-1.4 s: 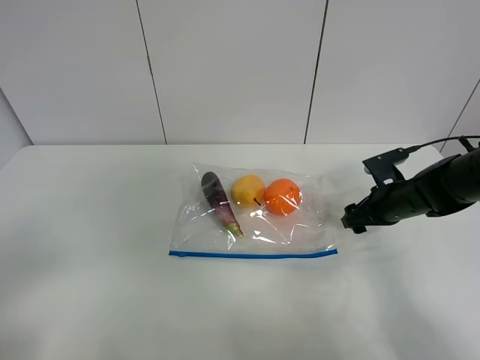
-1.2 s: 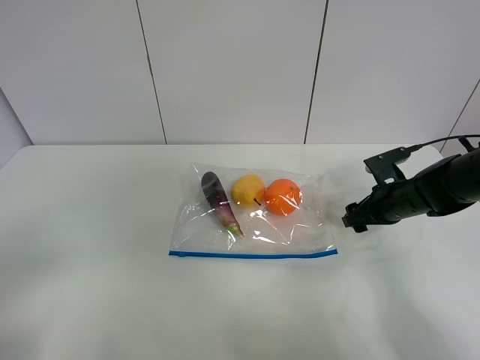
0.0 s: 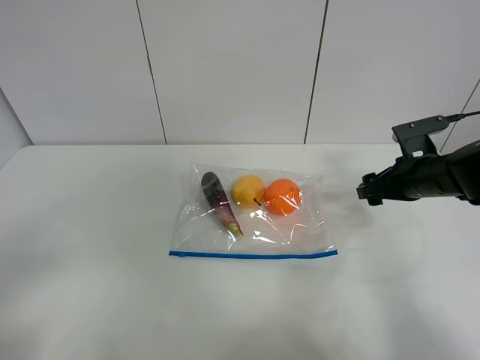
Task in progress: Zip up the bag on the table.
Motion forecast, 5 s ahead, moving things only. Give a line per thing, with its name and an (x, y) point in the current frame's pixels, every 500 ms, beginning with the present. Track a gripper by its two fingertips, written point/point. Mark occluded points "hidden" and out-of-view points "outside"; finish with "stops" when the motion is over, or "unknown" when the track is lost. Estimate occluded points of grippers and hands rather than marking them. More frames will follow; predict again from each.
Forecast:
robot gripper: (359, 192)/(362, 187) (359, 193)/(363, 189) (362, 190)/(365, 186) (382, 172)/(385, 168) outside outside outside outside outside outside outside

